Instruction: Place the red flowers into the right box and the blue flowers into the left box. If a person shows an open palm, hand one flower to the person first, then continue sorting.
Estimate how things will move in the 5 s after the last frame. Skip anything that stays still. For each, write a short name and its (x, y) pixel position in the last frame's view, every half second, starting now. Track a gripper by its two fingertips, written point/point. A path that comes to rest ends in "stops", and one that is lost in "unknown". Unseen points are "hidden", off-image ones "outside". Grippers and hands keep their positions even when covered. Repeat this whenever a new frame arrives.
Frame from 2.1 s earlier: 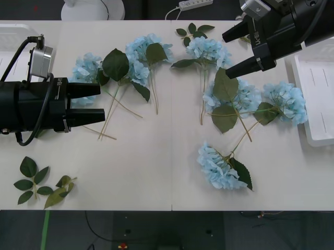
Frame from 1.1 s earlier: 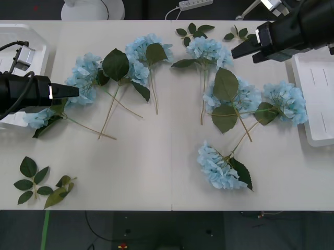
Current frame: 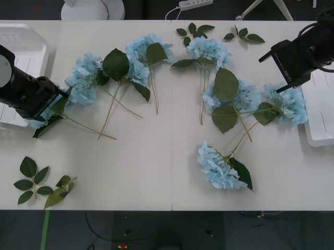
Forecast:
blue hydrangea flower: (56, 113) (56, 113) (56, 113) (56, 113) (56, 113) (56, 112) (55, 110) (48, 94) (31, 48) (8, 18) hidden
blue hydrangea flower: (93, 83) (93, 83) (93, 83) (93, 83) (93, 83) (93, 83) (93, 86) (92, 87) (82, 94) (80, 99) (80, 99)
blue hydrangea flower: (125, 81) (125, 81) (125, 81) (125, 81) (125, 81) (124, 81) (120, 92) (113, 99) (104, 103) (102, 111) (102, 111)
blue hydrangea flower: (276, 105) (276, 105) (276, 105) (276, 105) (276, 105) (276, 104) (276, 103) (273, 95) (266, 71) (250, 21) (210, 0)
blue hydrangea flower: (231, 101) (231, 101) (231, 101) (231, 101) (231, 101) (231, 101) (231, 105) (233, 109) (235, 130) (232, 125) (230, 126)
robot's left gripper: (65, 96)/(45, 118) (76, 110)/(52, 130) (78, 108)/(55, 127) (78, 112)/(58, 131) (83, 117)/(62, 134) (75, 119)/(69, 124) (70, 121)/(70, 122) (50, 108)/(50, 108) (28, 67)/(27, 67) outside outside
robot's right gripper: (262, 62)/(277, 89) (267, 82)/(280, 107) (260, 97)/(273, 121) (256, 101)/(268, 124) (256, 102)/(268, 125) (259, 108)/(265, 119) (264, 112)/(264, 113) (264, 105)/(265, 106) (264, 83)/(264, 84) (249, 24)/(249, 24) outside

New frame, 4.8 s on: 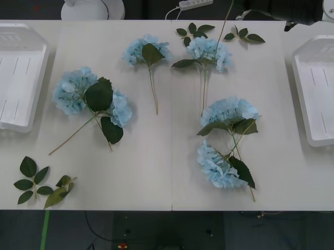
blue hydrangea flower: (235, 0) (162, 0) (99, 0) (70, 0) (65, 1) (63, 3) (59, 7) (53, 12) (39, 23) (30, 29) hidden
robot's left gripper: outside outside outside outside (66, 91)/(43, 90) (91, 59)/(67, 58) (120, 51)/(96, 50) (113, 50)/(107, 50) (109, 46)/(108, 46) (62, 61)/(61, 61) outside
robot's right gripper: outside outside outside outside outside outside outside outside (62, 2)/outside (53, 10)/outside (116, 38)/(136, 27)

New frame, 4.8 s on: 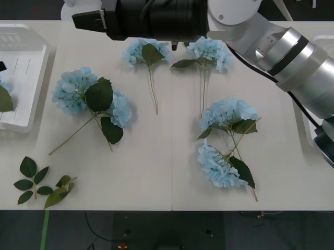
blue hydrangea flower: (102, 111) (102, 111) (102, 111) (102, 111) (102, 111) (102, 111) (102, 111) (102, 111) (102, 111) (102, 110) (99, 103)
blue hydrangea flower: (230, 127) (230, 127) (230, 127) (230, 127) (230, 127) (230, 127) (230, 127) (230, 127) (230, 126) (227, 123) (213, 75)
robot's left gripper: (2, 66)/(1, 66) outside outside outside outside (39, 112)/(11, 109) (70, 117)/(44, 104) (80, 128)/(60, 110) (95, 131)/(75, 118) (99, 129)/(81, 116) (91, 121)/(89, 120)
robot's right gripper: (75, 16)/(102, 3) (190, 76)/(202, 58) (227, 109)/(240, 87) (241, 123)/(262, 106) (237, 144)/(255, 124) (225, 147)/(244, 129) (219, 146)/(238, 131) (220, 145)/(240, 131) (228, 140)/(234, 136) (223, 135)/(224, 135) (211, 81)/(212, 81)

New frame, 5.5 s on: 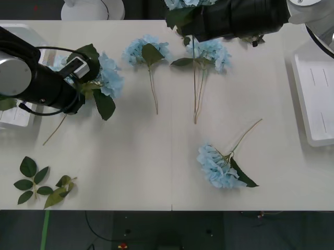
blue hydrangea flower: (69, 82) (63, 90) (57, 98) stops
blue hydrangea flower: (192, 18) (159, 10) (126, 2) (113, 0) (107, 0) (104, 0) (103, 0) stops
robot's left gripper: (81, 99)/(81, 98) (28, 36)/(28, 36) outside outside outside outside outside (44, 83)/(13, 59) (71, 89)/(49, 91) (77, 90)/(59, 93) (131, 70)/(111, 73)
robot's right gripper: (180, 25)/(181, 25) (136, 5)/(137, 5) outside outside (94, 0)/(95, 1) (92, 3)/(93, 3) (91, 6)/(92, 6) (91, 11)/(93, 11) stops

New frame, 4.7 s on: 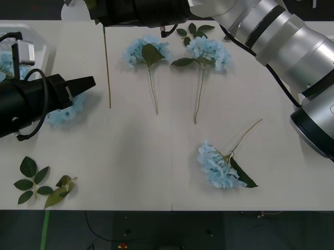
blue hydrangea flower: (101, 1) (102, 1) (103, 1) (103, 1) (83, 2) (29, 5) hidden hidden (1, 50) stops
robot's left gripper: (94, 79)/(75, 82) (138, 69)/(118, 72) (132, 70)/(123, 71) (128, 70)/(127, 70) (119, 70)/(119, 70) outside outside outside outside outside (7, 86)/outside
robot's right gripper: (91, 11)/(92, 11) (93, 12)/(94, 12) (95, 13)/(96, 13) (95, 13)/(97, 13) (83, 13)/(111, 14) (110, 34)/(135, 29) (187, 63)/(201, 46) (237, 104)/(242, 79) (246, 106)/(265, 96) (243, 93)/(270, 110) (247, 82)/(254, 113)

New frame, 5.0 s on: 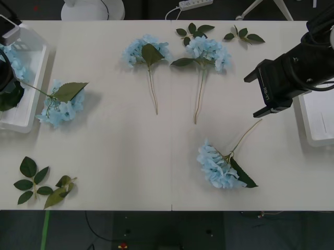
blue hydrangea flower: (55, 100) (55, 100) (55, 100) (55, 100) (54, 100) (54, 101) (52, 101) (33, 49) hidden hidden hidden
robot's left gripper: (7, 86)/outside (45, 88)/(26, 60) (43, 94)/(40, 63) (29, 100)/(35, 73) (36, 111)/(41, 85) (31, 105)/(33, 93) (29, 99)/(30, 98) (13, 56)/(12, 56) outside outside outside
robot's right gripper: (247, 82)/(254, 113) (255, 90)/(239, 110) (261, 110)/(246, 129) (269, 117)/(253, 135) (262, 120)/(245, 137) (256, 125)/(238, 141) (253, 122)/(234, 137) (253, 133)/(233, 149) (265, 132)/(243, 147) (262, 135)/(244, 153) (260, 126)/(249, 150)

